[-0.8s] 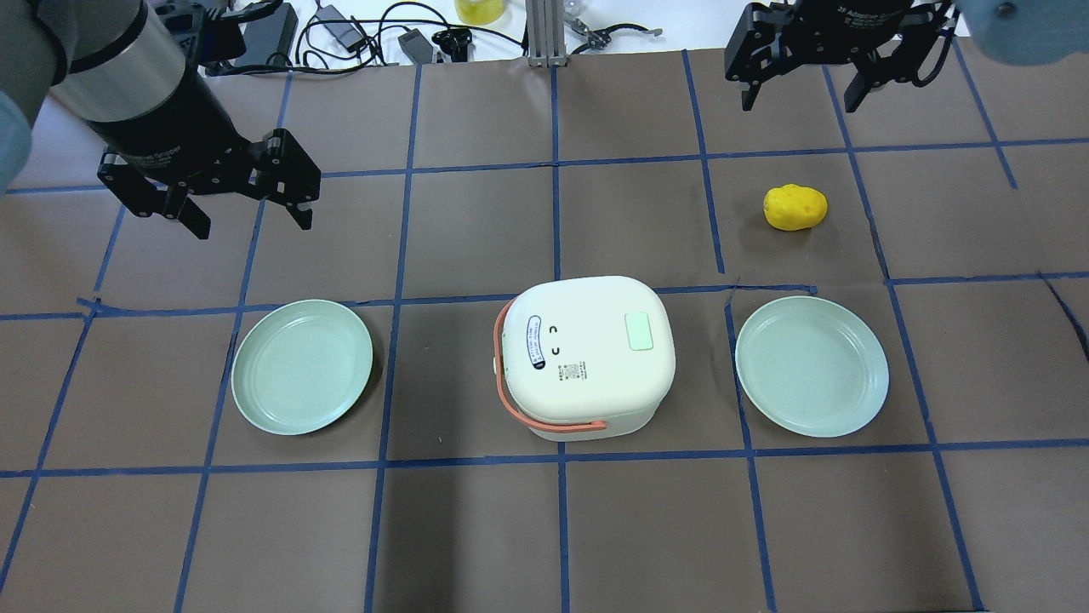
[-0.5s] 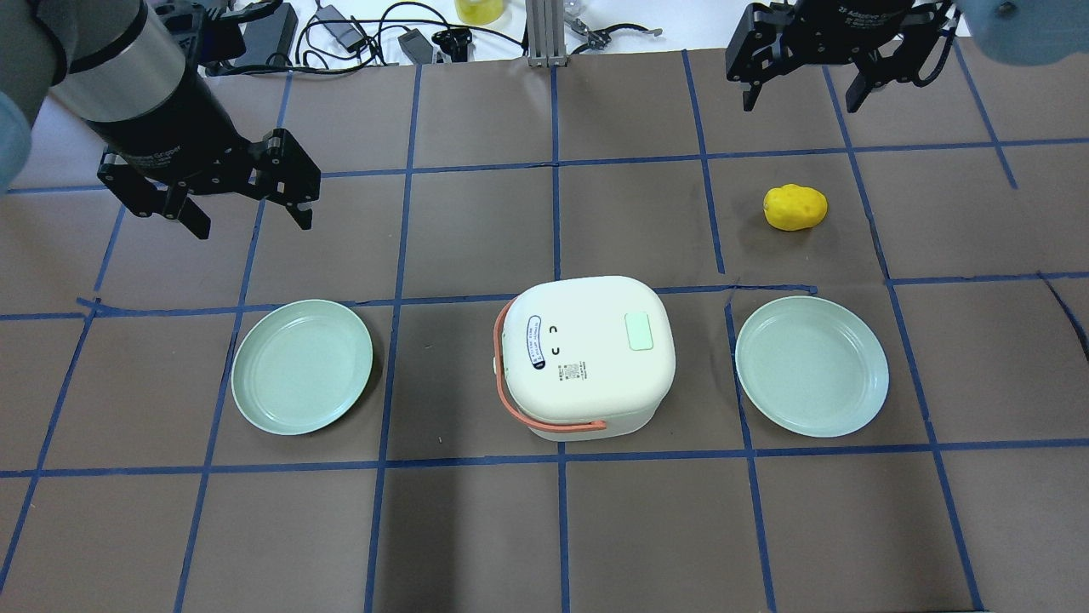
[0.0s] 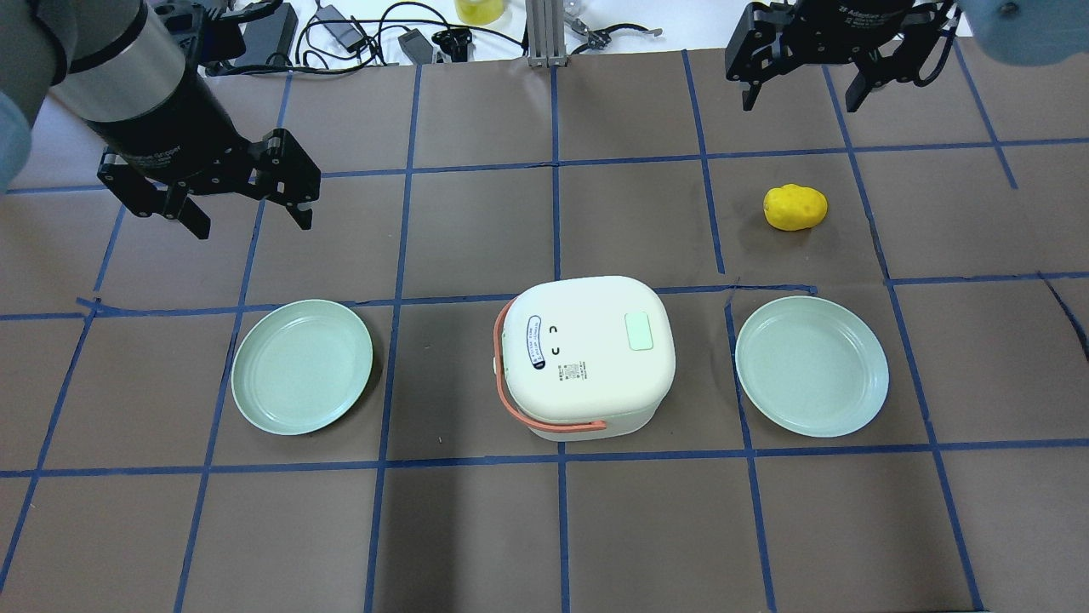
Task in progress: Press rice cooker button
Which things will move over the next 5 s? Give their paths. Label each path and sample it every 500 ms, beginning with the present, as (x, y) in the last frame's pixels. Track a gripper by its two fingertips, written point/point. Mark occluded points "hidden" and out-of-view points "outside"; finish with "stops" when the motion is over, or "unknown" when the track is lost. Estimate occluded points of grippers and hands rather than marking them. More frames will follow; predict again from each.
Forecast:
white rice cooker lid: (589, 349) (589, 349) (589, 349) (589, 349) (589, 349) (589, 349) (590, 349) (590, 347) (577, 339) (540, 325) (511, 313)
robot's right gripper: (751, 101)/(847, 103) (749, 101)/(845, 103) (734, 133)/(823, 134) (684, 244)/(718, 244) (663, 314)/(663, 314) (647, 329)/(647, 329) (643, 332)/(643, 332) (643, 333)/(643, 333) (625, 281)/(676, 280) (694, 170)/(785, 169) (759, 117)/(853, 116)

